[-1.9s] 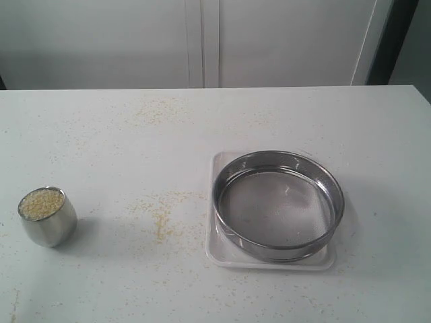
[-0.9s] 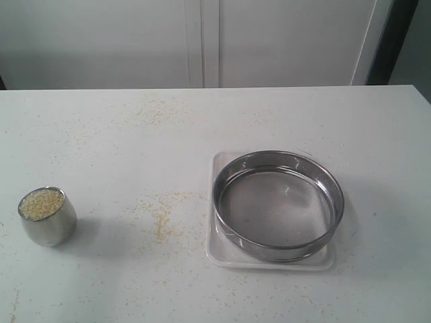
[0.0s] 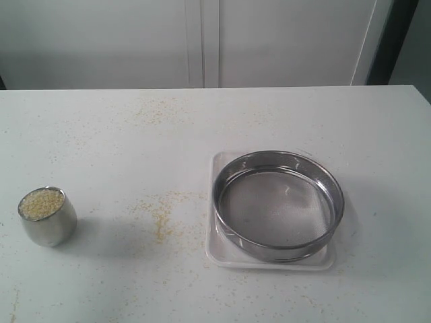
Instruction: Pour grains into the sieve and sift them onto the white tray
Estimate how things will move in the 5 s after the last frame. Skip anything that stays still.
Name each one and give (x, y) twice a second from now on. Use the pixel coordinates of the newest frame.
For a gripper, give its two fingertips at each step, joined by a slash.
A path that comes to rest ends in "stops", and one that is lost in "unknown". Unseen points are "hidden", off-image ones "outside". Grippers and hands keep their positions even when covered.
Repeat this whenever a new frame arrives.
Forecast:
small steel cup: (47, 217) (47, 217) (47, 217) (47, 217) (47, 217) (47, 217) (48, 217) (51, 218) (54, 219) (57, 217) (58, 219)
yellow and white grains: (44, 208) (44, 208) (44, 208) (44, 208) (44, 208) (44, 208) (44, 209) (47, 209) (50, 210) (53, 209) (55, 211)
robot's left gripper: outside (24, 95)/(27, 95) (49, 142)/(51, 142) (29, 152)/(81, 163) (32, 172)/(83, 179) (41, 183)/(90, 192) (46, 197)/(94, 206) (51, 210)/(94, 219) (55, 212)/(95, 222) (56, 216)/(93, 226) (58, 216)/(95, 228)

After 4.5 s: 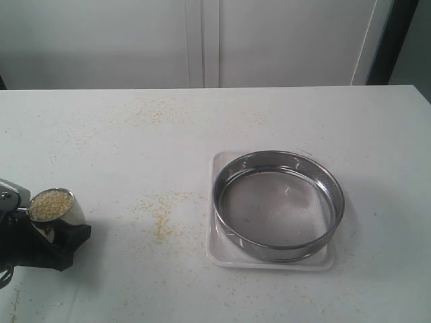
small steel cup: (57, 217) (58, 219) (57, 211) (55, 183) (96, 152) (158, 128) (208, 124) (233, 130) (249, 137) (248, 147) (254, 159)
yellow and white grains: (53, 209) (55, 211) (53, 202) (49, 175) (91, 145) (155, 121) (207, 117) (233, 124) (251, 132) (253, 145) (261, 160)
robot's left gripper: (56, 216)/(93, 226) (58, 216)/(95, 228) (56, 208)/(94, 220) (57, 181)/(94, 189) (92, 164)/(128, 174) (158, 129)/(196, 144) (200, 129)/(238, 148) (222, 130)/(261, 153) (235, 134)/(271, 162) (232, 129)/(265, 160) (237, 142)/(263, 180)

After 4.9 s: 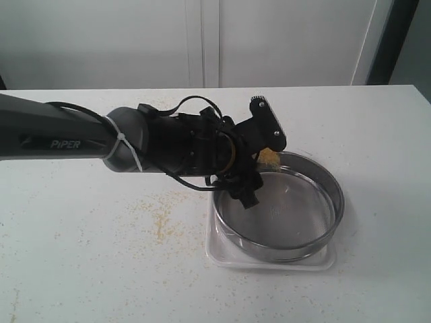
yellow and white grains: (261, 158) (263, 169) (266, 178) (267, 185) (269, 192) (271, 197) (272, 201) (271, 203) (271, 205) stops
robot's left gripper: (238, 140)/(265, 177) (239, 142)/(260, 183) (242, 142)/(258, 186) (245, 141)/(255, 186) (250, 140)/(254, 187) (254, 138)/(253, 185) (255, 136)/(252, 182) (258, 133)/(251, 179) (259, 131)/(250, 177) (261, 129)/(250, 174) (259, 126)/(246, 171)

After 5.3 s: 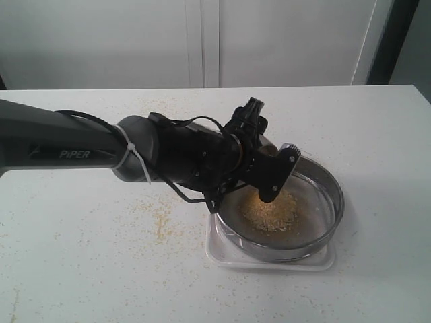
small steel cup: (255, 157) (259, 156) (255, 148) (258, 145) (255, 141) (255, 140) (259, 141) (241, 132) (258, 126) (266, 118) (260, 104)
robot's left gripper: (261, 126)/(246, 170) (265, 124)/(246, 167) (264, 118)/(243, 160) (269, 115)/(245, 155) (267, 112)/(242, 152) (269, 111)/(243, 151) (278, 115)/(245, 151) (264, 106)/(226, 138) (286, 100)/(245, 131) (305, 99)/(268, 138) (266, 58)/(279, 115)

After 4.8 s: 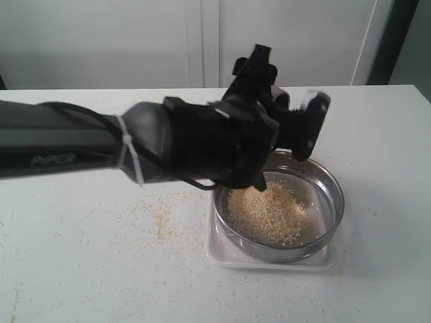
small steel cup: (264, 109) (255, 96) (171, 103) (93, 108) (113, 119) (133, 130) (149, 141) (148, 149) (147, 152) (144, 153) (143, 153)
robot's left gripper: (260, 72)/(253, 125) (243, 69)/(263, 126) (176, 71)/(193, 140) (86, 105)/(129, 135) (123, 120)/(160, 136) (139, 128)/(173, 142) (144, 140)/(176, 153) (144, 148)/(175, 162) (142, 152)/(174, 166) (138, 151)/(177, 168) (130, 144)/(171, 158)

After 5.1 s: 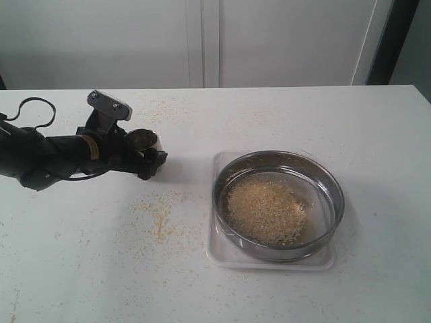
robot's left gripper: (130, 138)/(172, 152) (117, 110)/(163, 126) (79, 97)/(101, 103) outside/(1, 142) outside outside outside stops

